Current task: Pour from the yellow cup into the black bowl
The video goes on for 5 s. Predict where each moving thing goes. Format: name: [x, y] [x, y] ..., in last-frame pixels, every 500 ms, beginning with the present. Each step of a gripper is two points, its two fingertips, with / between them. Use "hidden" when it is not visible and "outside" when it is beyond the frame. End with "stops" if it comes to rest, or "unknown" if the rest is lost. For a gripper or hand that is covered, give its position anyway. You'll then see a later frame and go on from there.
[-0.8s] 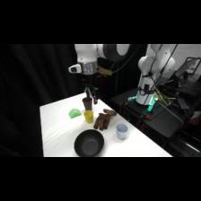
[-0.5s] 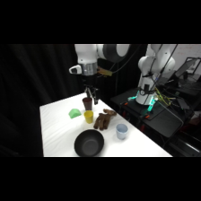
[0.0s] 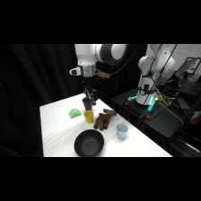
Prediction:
yellow cup: [89, 117] [89, 117] [89, 117] [89, 117] [89, 117] [88, 117] [87, 111] [89, 106] [97, 118] [101, 131] [102, 132]
gripper: [88, 99]/[94, 105] [89, 105]/[95, 112] [89, 111]/[94, 118] [89, 115]/[93, 123] [90, 120]/[91, 123] [89, 120]/[89, 121] [88, 113]/[88, 113] [92, 109]/[92, 109] [101, 121]/[102, 122] [108, 134]/[109, 134] [106, 132]/[107, 132]

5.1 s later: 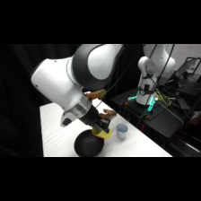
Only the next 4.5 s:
yellow cup: [102, 132] [112, 125] [116, 121] [103, 124] [83, 123] [69, 115] [75, 115] [80, 117] [82, 118] [82, 118]
gripper: [107, 131]/[108, 131] [115, 124]/[116, 124] [118, 120]/[118, 120] [106, 124]/[107, 124] [86, 124]/[87, 124] [71, 117]/[71, 118] [75, 116]/[75, 117] [80, 119]/[80, 120] [81, 120]/[81, 120] [82, 118]/[81, 122]

